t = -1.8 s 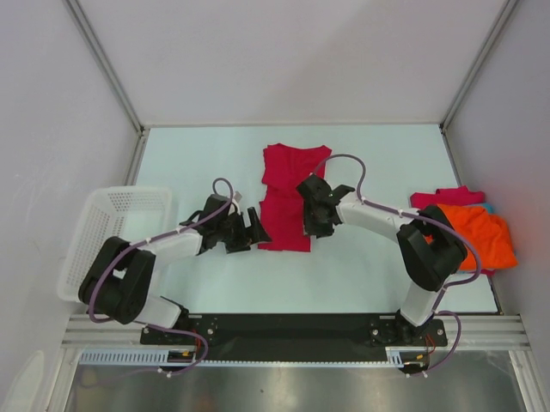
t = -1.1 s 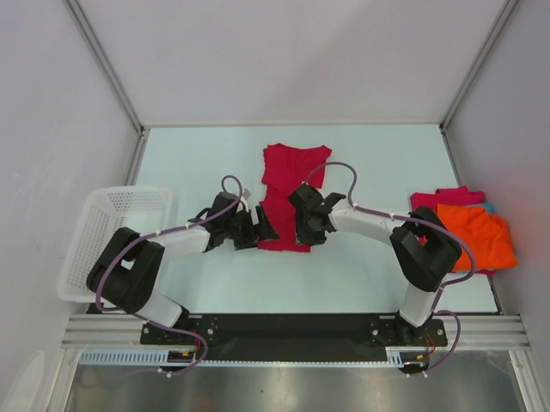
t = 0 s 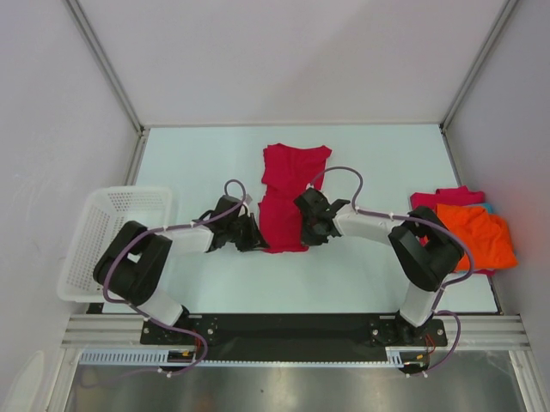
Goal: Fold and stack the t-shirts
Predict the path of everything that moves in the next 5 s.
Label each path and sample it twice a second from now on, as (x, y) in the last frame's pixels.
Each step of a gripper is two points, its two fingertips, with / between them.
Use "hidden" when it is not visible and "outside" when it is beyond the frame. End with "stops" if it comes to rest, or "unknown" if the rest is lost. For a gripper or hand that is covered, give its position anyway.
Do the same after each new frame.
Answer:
red t-shirt: (290, 197) (291, 208) (293, 215) (295, 207) (297, 203) (297, 201) stops
robot's left gripper: (268, 247)/(268, 247) (265, 250)/(265, 250) (259, 251)/(259, 251) (277, 200)/(277, 200) (282, 187)/(282, 187) (267, 190)/(287, 181) (260, 199)/(281, 189) (256, 211)/(277, 202) (252, 219)/(273, 209) stops
robot's right gripper: (305, 244)/(305, 244) (306, 256)/(306, 256) (306, 258)/(306, 258) (314, 212)/(314, 212) (319, 191)/(319, 191) (318, 189)/(324, 190) (308, 182)/(314, 183) (300, 199)/(306, 199) (301, 178)/(307, 178) (307, 179)/(312, 180) (312, 160)/(324, 162)

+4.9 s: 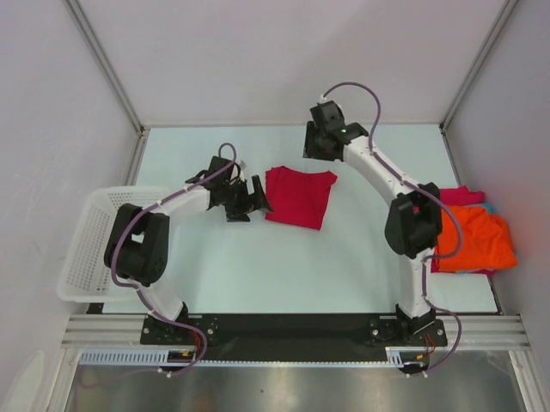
robot's left gripper: (250, 219)/(271, 210) (230, 193)/(256, 191) (236, 202)/(262, 202) (241, 201)/(267, 201) (242, 188)/(269, 189) (248, 184)/(274, 186) (260, 191)/(283, 188) (261, 191)/(283, 186) (261, 195)/(283, 190) (269, 192)/(288, 186) (272, 194)/(290, 188)
robot's right gripper: (308, 156)/(319, 157) (320, 200)/(330, 204) (322, 207)/(332, 212) (322, 209)/(331, 213) (322, 207)/(331, 211) (323, 205)/(332, 209) stops

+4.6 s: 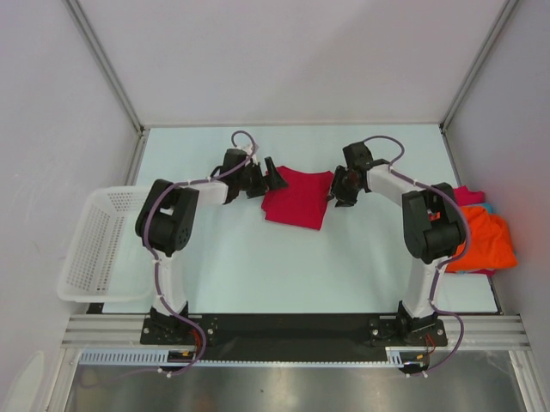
robot's right gripper: (327, 201)/(336, 205) (323, 201)/(332, 205) (323, 205)/(329, 209) (324, 196)/(330, 202) (322, 197)/(329, 204) (318, 204)/(325, 210) (318, 203)/(326, 209) (318, 203)/(327, 209) (317, 201)/(329, 209) (316, 202)/(328, 209) (305, 199)/(316, 206)

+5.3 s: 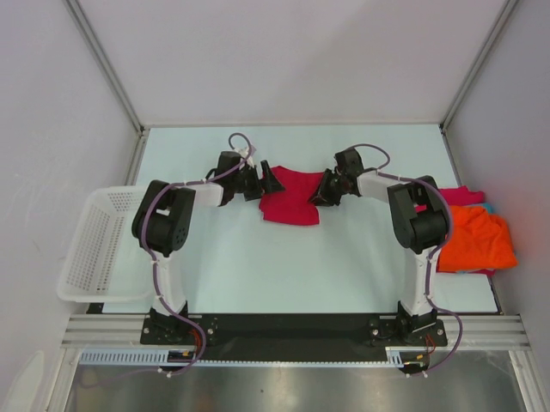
red t-shirt: (293, 196) (296, 197) (300, 200) (316, 207) (358, 219) (395, 225) (438, 234) (451, 236) (463, 237) (469, 237) (474, 240)
robot's left gripper: (267, 195)/(284, 189) (270, 196)/(283, 191) (283, 200)/(283, 200) (302, 208)/(302, 208) (350, 230)/(350, 230) (380, 229)/(380, 229) (418, 255)/(427, 243) (384, 255)/(393, 242) (373, 257)/(379, 245) (368, 256)/(373, 243) (364, 254)/(369, 242)
robot's right gripper: (310, 204)/(312, 205) (311, 205)/(311, 205) (312, 205)/(312, 205) (334, 209)/(334, 209) (368, 206)/(368, 206) (401, 207)/(401, 207) (440, 217)/(440, 217) (465, 231)/(465, 231) (498, 230)/(498, 230) (505, 236)/(505, 236) (511, 238)/(511, 238)

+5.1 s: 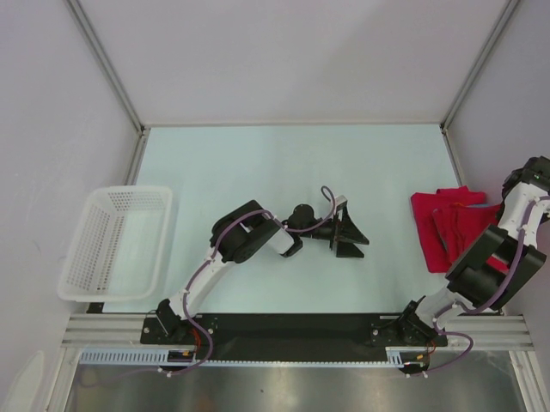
robot's left gripper: (364, 254)/(369, 241) (363, 253)/(368, 240) (362, 254)/(366, 241) (358, 254)/(363, 241) (351, 253)/(357, 241) (317, 202)/(334, 196) (233, 178)/(264, 176) (195, 200)/(225, 193) (182, 206)/(210, 195) (181, 200)/(209, 191) (186, 188)/(213, 180)
robot's right gripper: (511, 238)/(511, 238) (500, 219)/(510, 230) (480, 203)/(490, 214) (454, 213)/(464, 221) (457, 169)/(468, 177) (362, 177)/(374, 181) (289, 198)/(302, 199) (279, 203)/(292, 203) (282, 206)/(296, 205) (281, 196)/(295, 196) (266, 181)/(279, 181)

